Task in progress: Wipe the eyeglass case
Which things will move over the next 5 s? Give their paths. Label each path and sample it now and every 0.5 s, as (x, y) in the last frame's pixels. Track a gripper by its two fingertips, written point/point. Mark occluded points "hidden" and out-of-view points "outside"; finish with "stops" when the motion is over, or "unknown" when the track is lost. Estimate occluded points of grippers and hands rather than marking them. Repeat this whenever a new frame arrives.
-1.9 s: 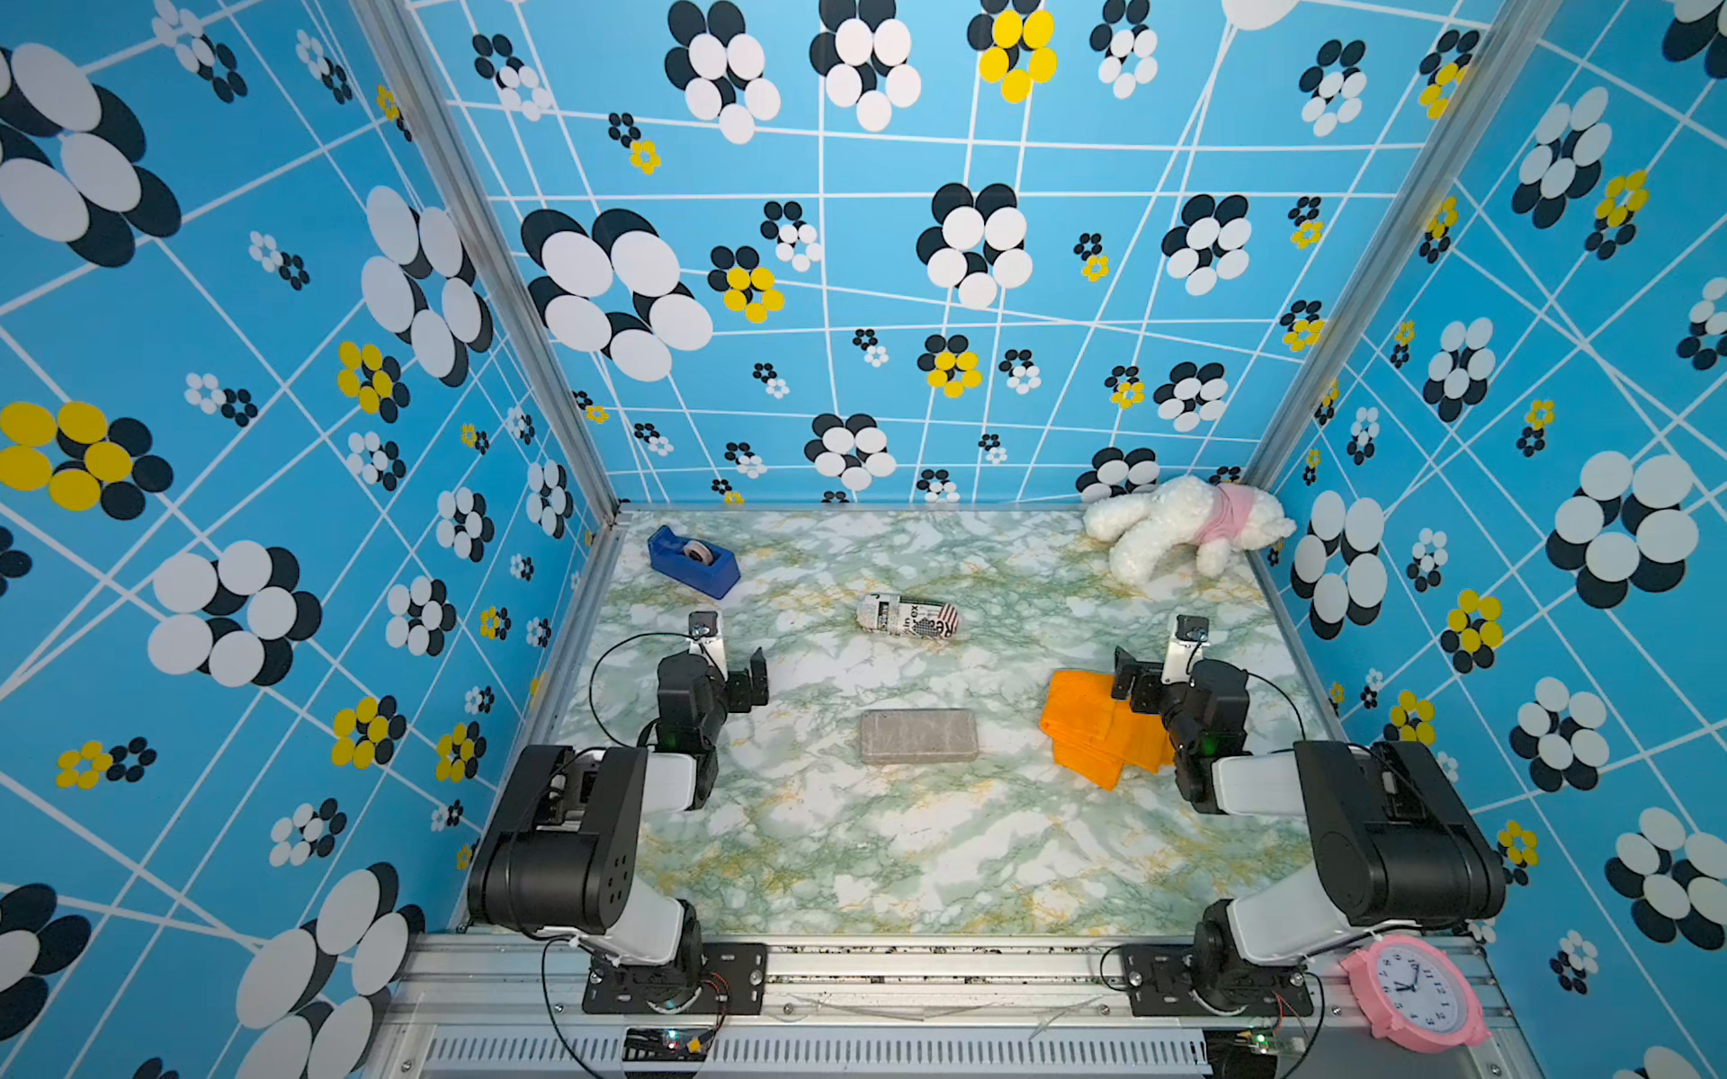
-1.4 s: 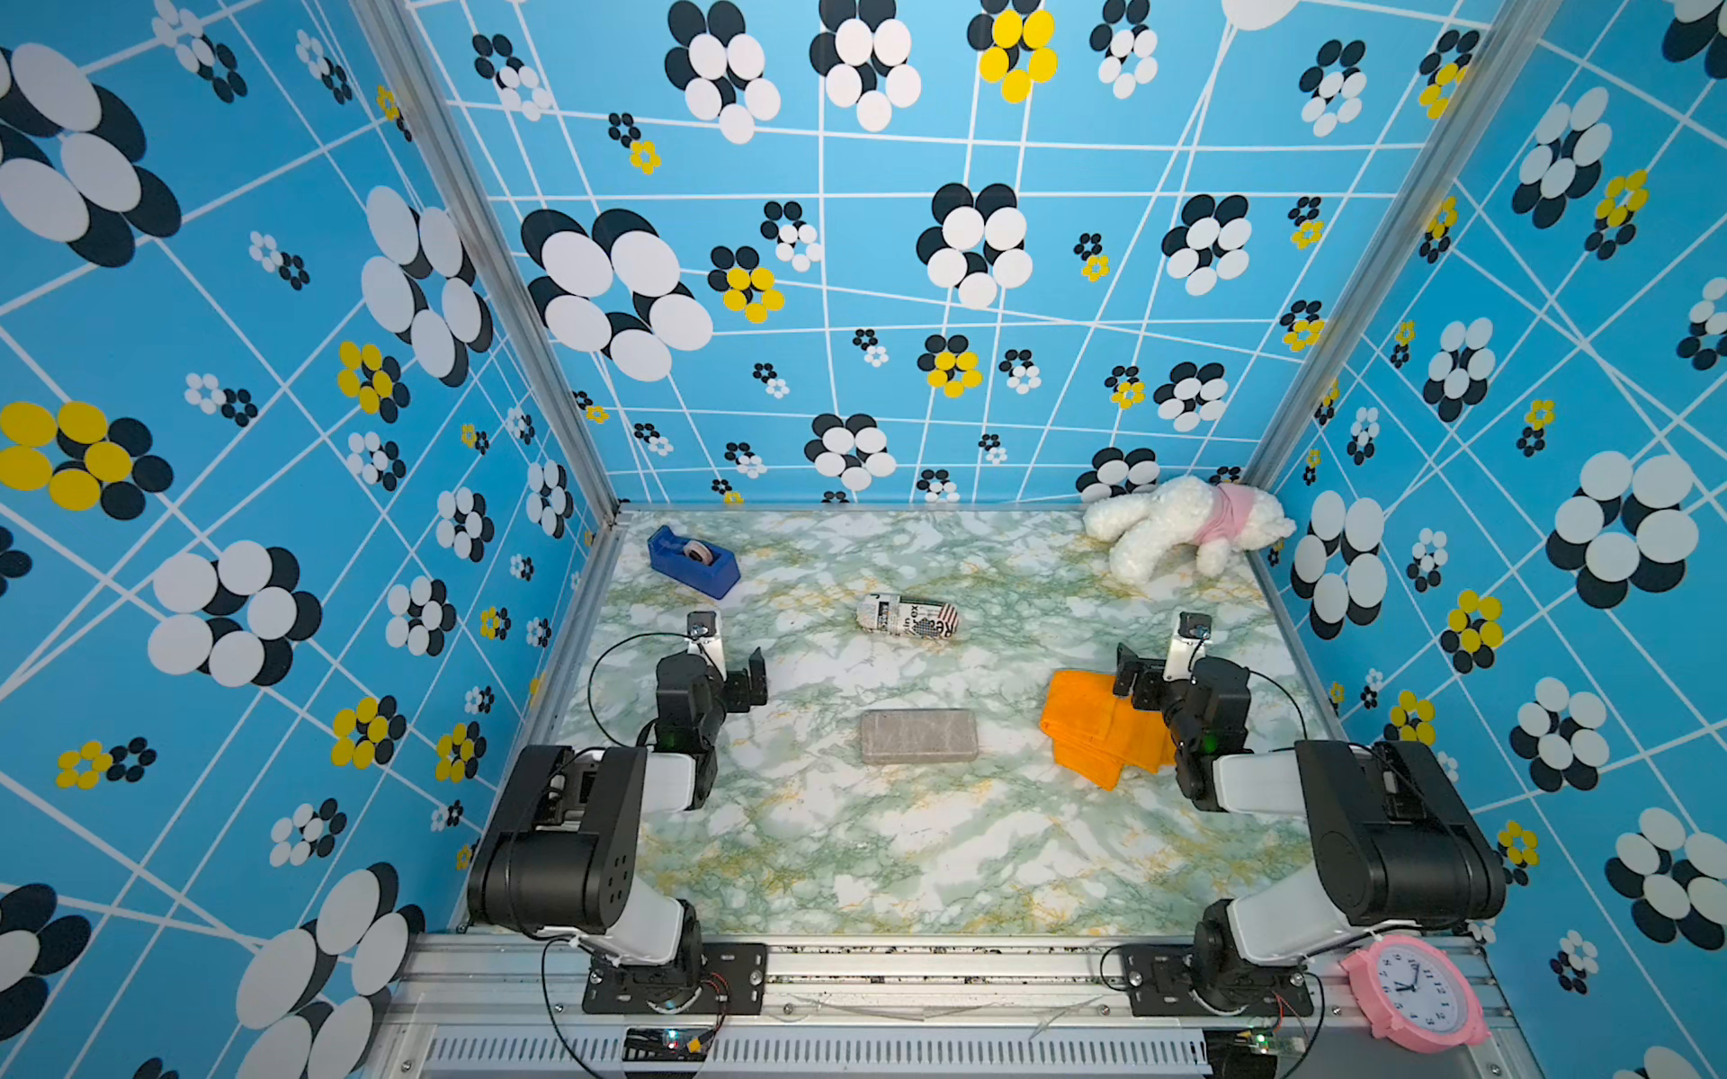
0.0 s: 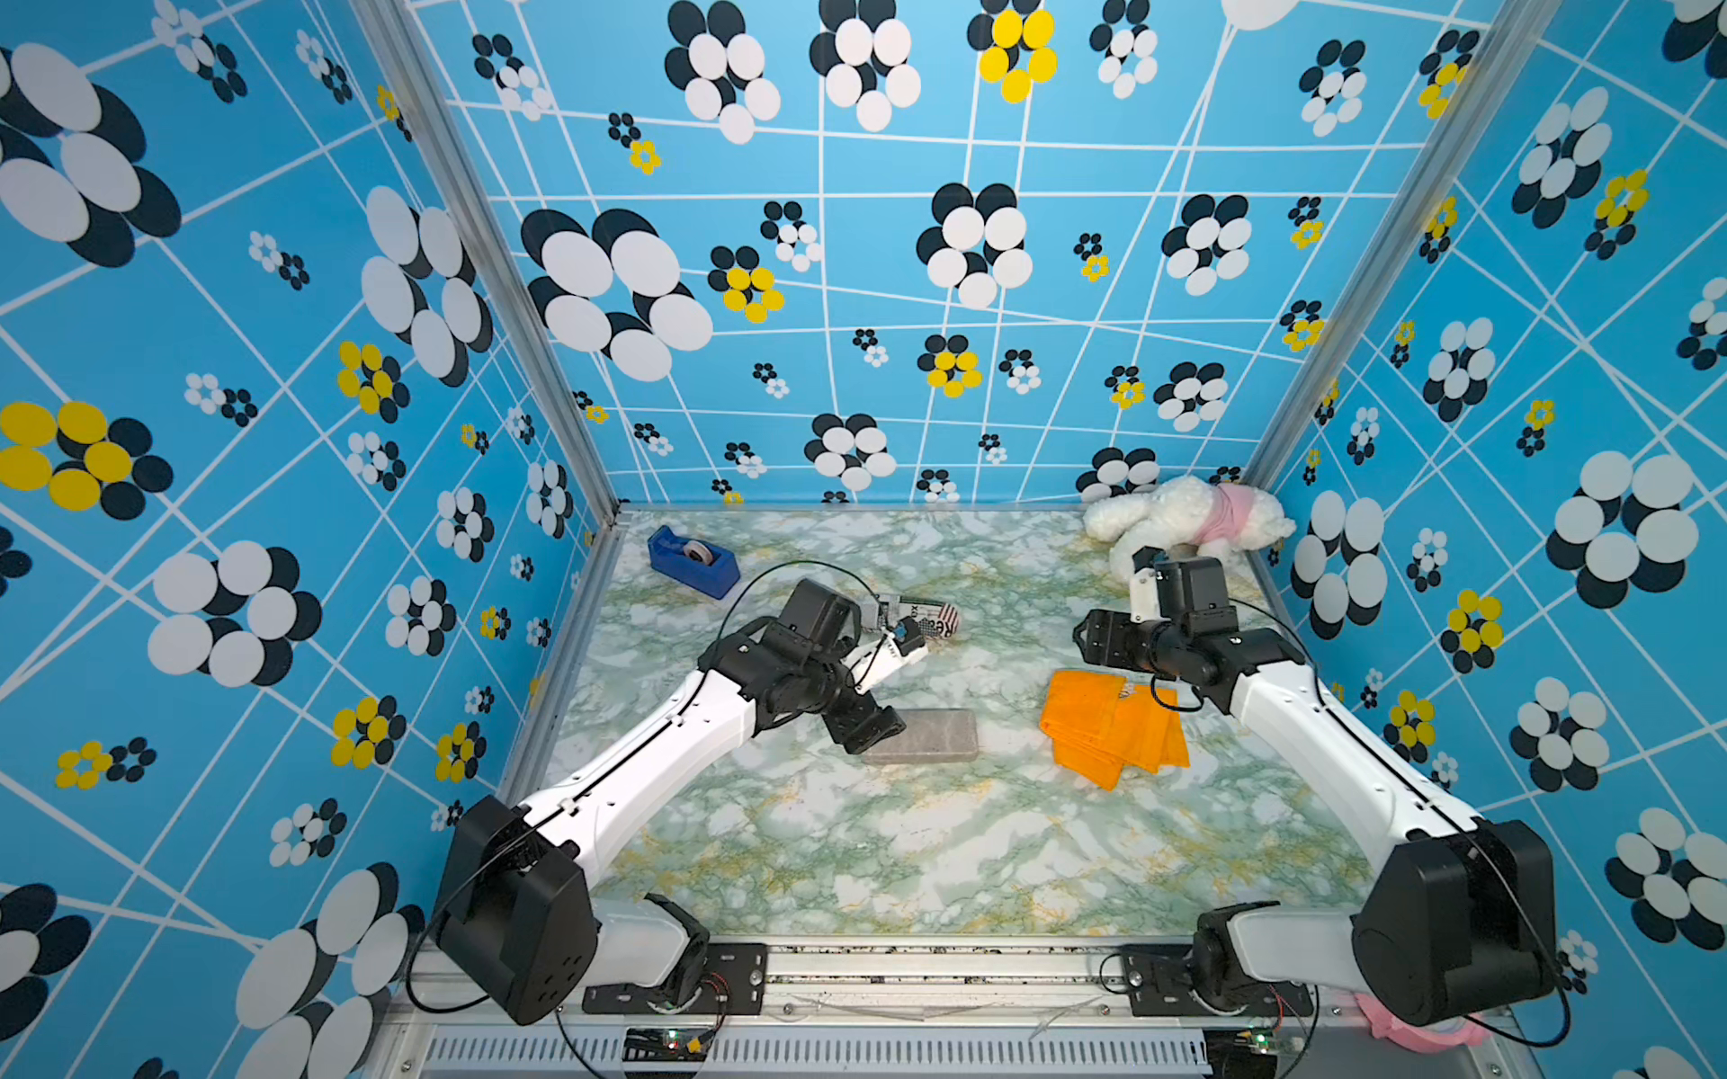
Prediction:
grey eyeglass case: (917, 734) (917, 734) (917, 734) (917, 734) (917, 734) (919, 734) (927, 738) (943, 743) (947, 745) (954, 751) (960, 757)
robot's left gripper: (874, 680)/(901, 728) (901, 701)/(906, 748) (886, 712)/(890, 760) (888, 709)/(892, 760) (884, 716)/(890, 768) (880, 725)/(886, 768) (885, 727)/(891, 769) (902, 732)/(910, 776) (906, 733)/(914, 778) stops
robot's right gripper: (1077, 632)/(1126, 639) (1024, 616)/(1075, 619) (1012, 620)/(1064, 624) (1002, 615)/(1051, 620) (1001, 615)/(1049, 620) (1004, 622)/(1053, 627) (1025, 643)/(1078, 647) (1062, 682)/(1122, 685) (1046, 702)/(1106, 700) (1050, 715)/(1100, 713) (1082, 723)/(1085, 723)

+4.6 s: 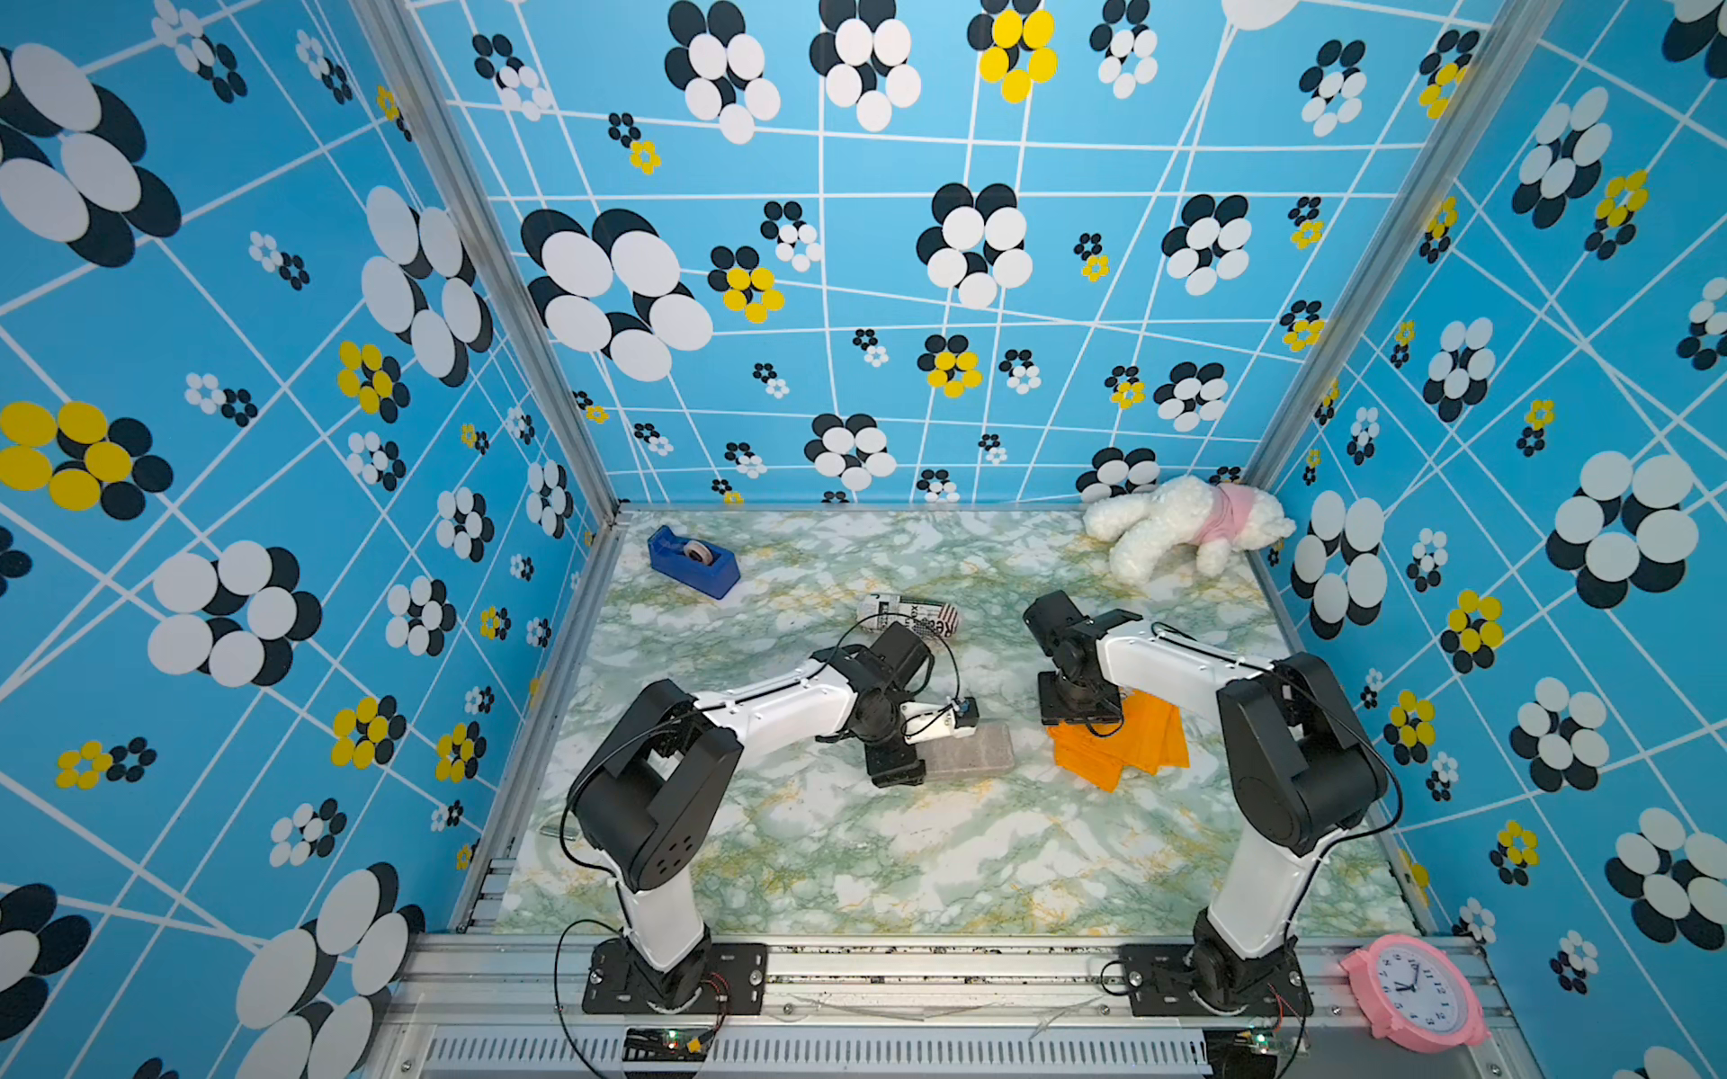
grey eyeglass case: (955, 753) (961, 758) (974, 753) (979, 759) stops
orange cloth: (1114, 731) (1125, 750) (1069, 745) (1025, 755) (1002, 754) (989, 767) (1012, 774) (998, 777) (1041, 769) (1014, 773) (1000, 774)
robot's left gripper: (911, 738)/(918, 783) (916, 743)/(923, 789) (928, 739)/(938, 785) (937, 750)/(946, 797) stops
robot's right gripper: (1056, 716)/(1094, 714) (1085, 728)/(1088, 728) (1066, 722)/(1070, 723) (996, 735)/(999, 737) (964, 728)/(967, 730) (972, 758)/(974, 760) (984, 756)/(986, 757) (969, 758)/(972, 760) (1016, 751)/(1019, 753) (967, 758)/(969, 760) (1012, 746)/(1014, 748)

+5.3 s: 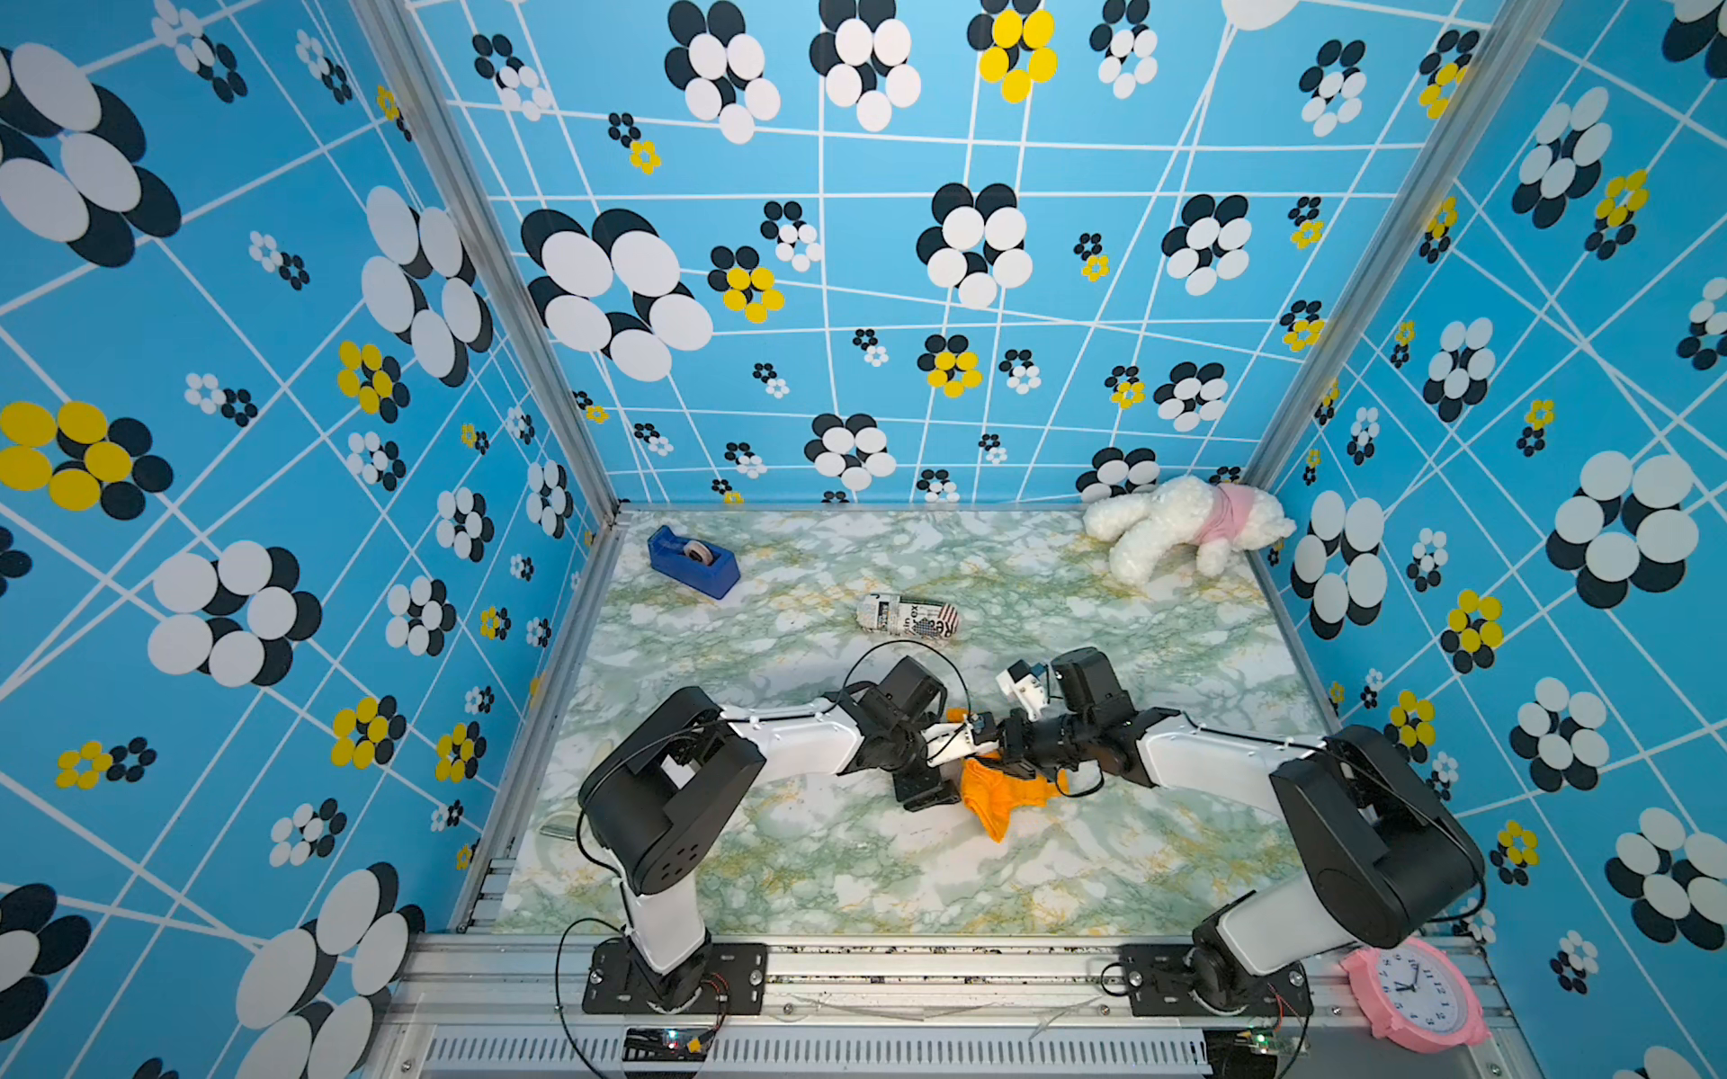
grey eyeglass case: (985, 766) (980, 766) (980, 766) (989, 762) (1001, 727) (1006, 692) stops
orange cloth: (998, 774) (987, 771) (985, 766) (1031, 762) (1071, 727) (1064, 721) (1044, 725) (1035, 719) (1039, 715) (1032, 701) (1039, 680)
robot's left gripper: (946, 754)/(957, 799) (946, 752)/(957, 797) (946, 753)/(958, 798) (952, 753)/(965, 798) (959, 738)/(976, 781) (965, 709)/(989, 736) stops
robot's right gripper: (968, 757)/(971, 759) (1000, 742)/(1003, 744) (952, 747)/(954, 749) (1005, 742)/(1007, 744) (1063, 690)/(1066, 691) (1064, 715)/(1068, 714) (1010, 724)/(1014, 722) (1017, 715)/(1021, 714) (1032, 706)/(1036, 705) (1007, 697)/(1010, 696) (1027, 671)/(1031, 670)

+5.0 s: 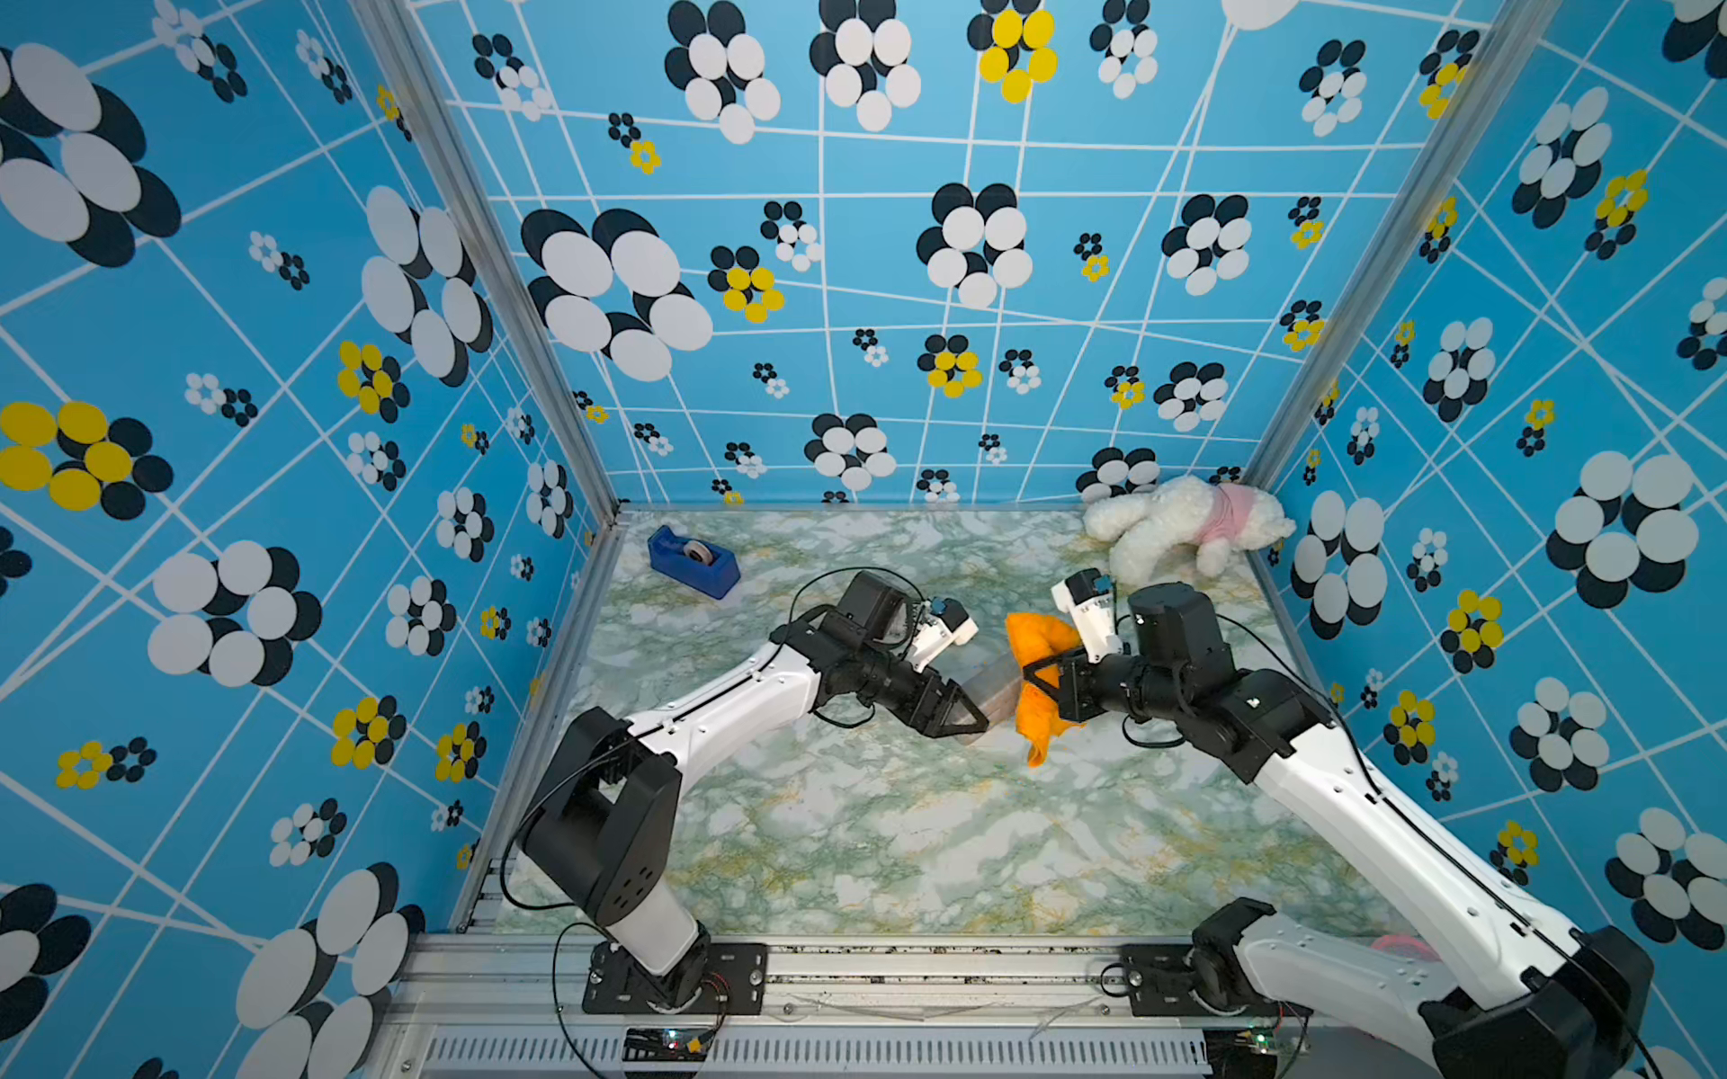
orange cloth: (1039, 680) (1074, 658) (1050, 664) (1044, 671) (1028, 685) (1037, 684) (1088, 633) (1087, 609) (1065, 626) (1036, 664) (1062, 700)
robot's left gripper: (961, 710)/(986, 727) (964, 709)/(988, 726) (965, 707)/(989, 723) (967, 702)/(991, 718) (964, 700)/(989, 714) (967, 700)/(990, 715) (968, 708)/(988, 730) (961, 701)/(977, 754) (1000, 673)/(989, 704) (1007, 662)/(995, 687) (984, 674)/(967, 700)
robot's right gripper: (1027, 671)/(1031, 670) (1065, 648)/(1069, 647) (1037, 658)/(1040, 657) (994, 696)/(997, 694) (1032, 658)/(1036, 657) (999, 693)/(1002, 692) (1082, 622)/(1086, 622) (1088, 585)/(1092, 585) (1051, 603)/(1054, 603) (1006, 648)/(1010, 648) (1049, 690)/(1053, 690)

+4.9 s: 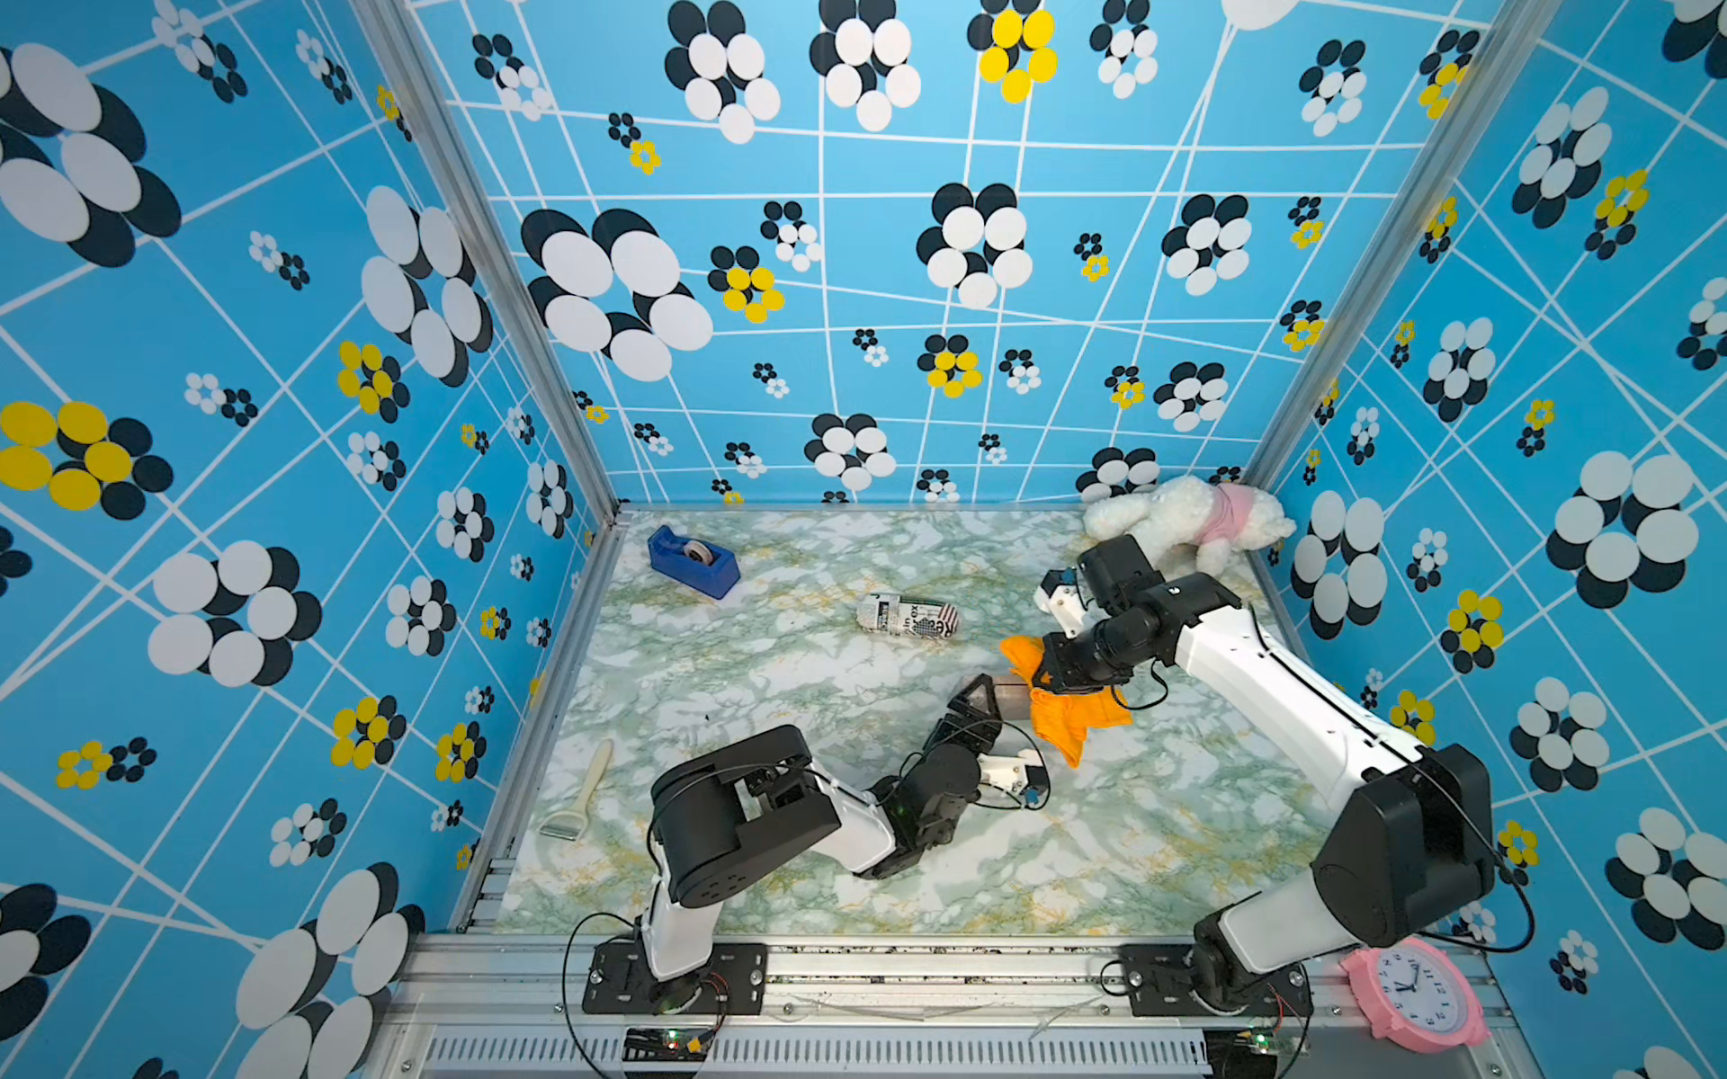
grey eyeglass case: (1020, 701) (1009, 680) (1009, 680) (1010, 679) (1011, 678) (1012, 680) (1000, 669) (953, 634) (950, 649) (982, 684) (991, 693)
orange cloth: (1066, 701) (1039, 691) (1077, 696) (1061, 681) (1046, 667) (1056, 665) (1099, 658) (1102, 612) (1069, 602) (1042, 614) (1032, 619)
robot's left gripper: (987, 677)/(970, 702) (972, 659)/(960, 685) (972, 664)/(959, 691) (973, 663)/(962, 688) (974, 663)/(962, 688) (981, 661)/(971, 686) (968, 657)/(964, 684) (881, 627)/(917, 665) (902, 682)/(933, 726) (930, 679)/(957, 727) (932, 685)/(957, 734)
robot's right gripper: (1036, 684)/(1040, 684) (1015, 672)/(1020, 671) (1052, 679)/(1056, 678) (999, 682)/(1003, 681) (1062, 666)/(1067, 664) (999, 649)/(1003, 646) (1094, 653)/(1099, 652) (1116, 592)/(1120, 593) (1067, 577)/(1069, 578) (1037, 612)/(1038, 613) (1028, 617)/(1029, 618)

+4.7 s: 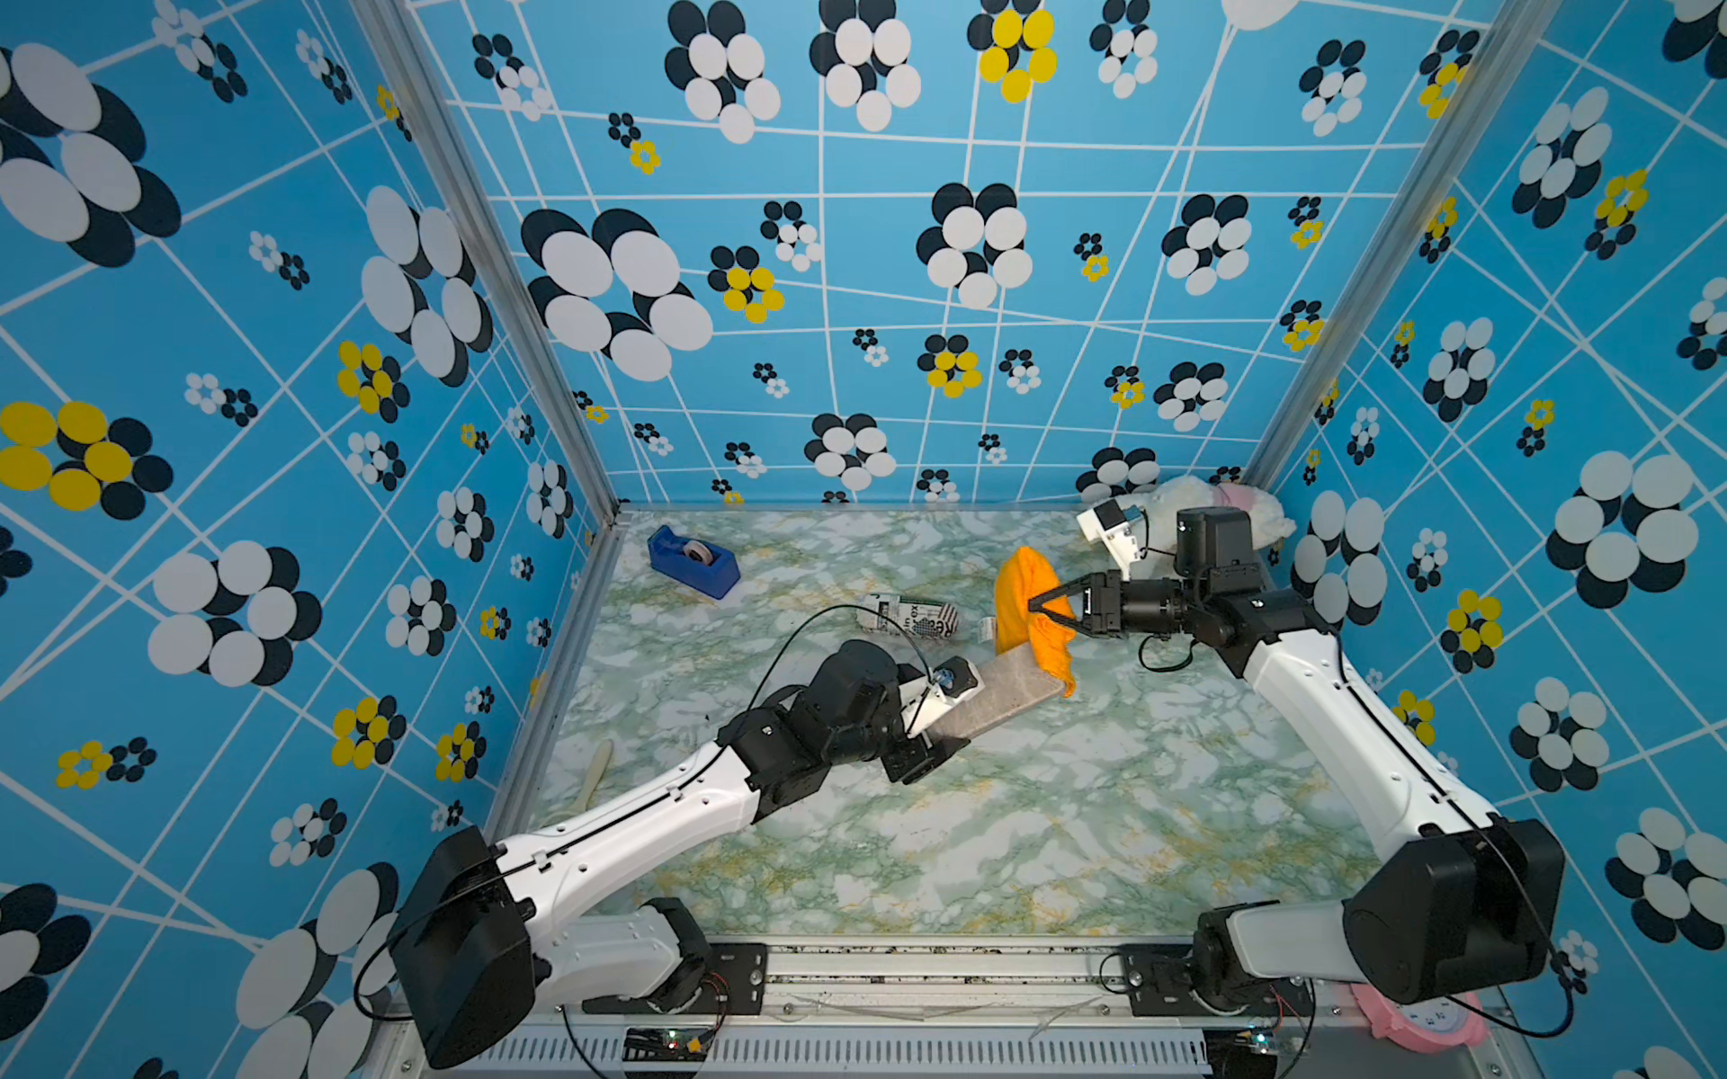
grey eyeglass case: (993, 696) (990, 691) (986, 687) (977, 669) (963, 642) (971, 658) (975, 668) (962, 652) (946, 634) (955, 606) (975, 578)
orange cloth: (1033, 618) (1031, 620) (1029, 622) (1029, 636) (1031, 657) (1048, 655) (1058, 657) (1052, 676) (1051, 692) (1033, 670) (1007, 640)
robot's left gripper: (942, 691)/(966, 741) (915, 671)/(943, 718) (922, 675)/(949, 724) (907, 667)/(936, 714) (908, 647)/(939, 693) (913, 656)/(941, 704) (928, 680)/(951, 731) (910, 663)/(937, 710) (898, 645)/(929, 687) (923, 621)/(952, 632) (965, 618)/(971, 600)
robot's right gripper: (1030, 606)/(1031, 606) (1032, 630)/(1033, 631) (1032, 624)/(1033, 624) (1031, 640)/(1032, 640) (1029, 649)/(1030, 650) (1041, 640)/(1043, 640) (1043, 630)/(1046, 630) (1038, 667)/(1041, 667) (1049, 675)/(1052, 675) (1048, 648)/(1051, 649) (1011, 620)/(1013, 619)

